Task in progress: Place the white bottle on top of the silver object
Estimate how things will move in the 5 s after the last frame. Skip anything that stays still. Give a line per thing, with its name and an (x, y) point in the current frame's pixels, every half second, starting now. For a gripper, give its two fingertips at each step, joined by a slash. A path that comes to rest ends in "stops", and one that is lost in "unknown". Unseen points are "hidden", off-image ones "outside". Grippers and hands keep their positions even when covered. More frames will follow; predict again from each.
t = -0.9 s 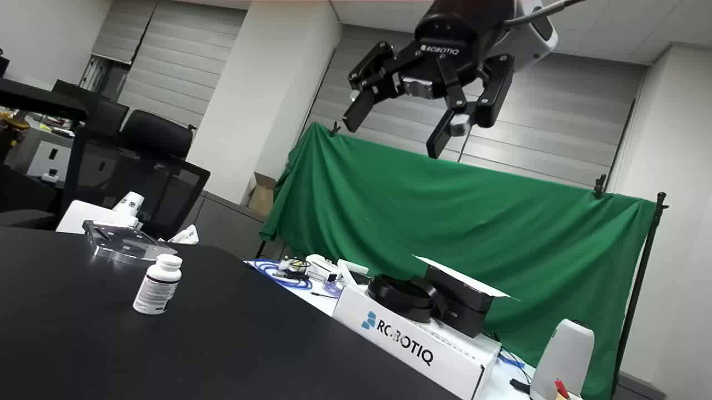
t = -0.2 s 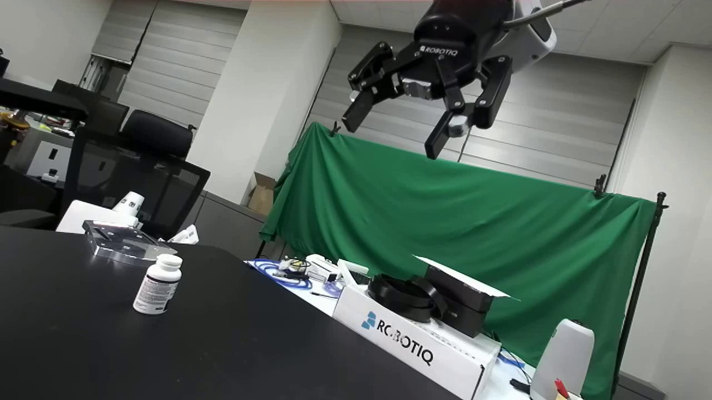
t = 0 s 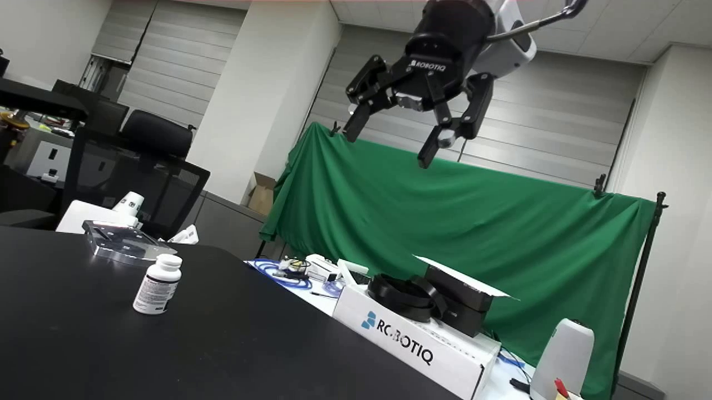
white pill bottle: (158, 284) (158, 284) (158, 284) (158, 284) (158, 284) (158, 284) (158, 284) (158, 284) (158, 284) (159, 284) (173, 262)
black two-finger gripper: (348, 139)/(423, 166) (276, 181)/(332, 193) (205, 190)/(257, 208) (177, 193)/(227, 214) (174, 198)/(223, 217) (167, 211)/(215, 228) (158, 228)/(206, 244) (149, 244)/(198, 260) (149, 255)/(189, 268) (156, 257)/(183, 268) (171, 239)/(192, 248)

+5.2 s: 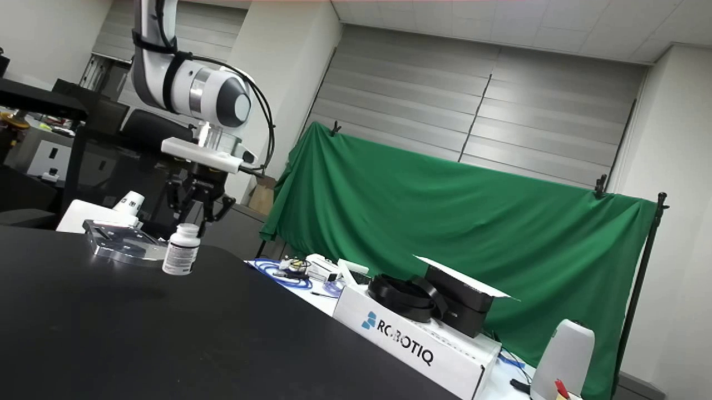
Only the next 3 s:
white pill bottle: (181, 250) (198, 226) (177, 222) (153, 219) (148, 228) (150, 234) (150, 234)
black two-finger gripper: (178, 228)/(198, 237) (192, 209)/(212, 215) (171, 205)/(191, 210) (148, 203)/(168, 207) (144, 211)/(164, 215) (147, 212)/(173, 216) (162, 190)/(197, 199)

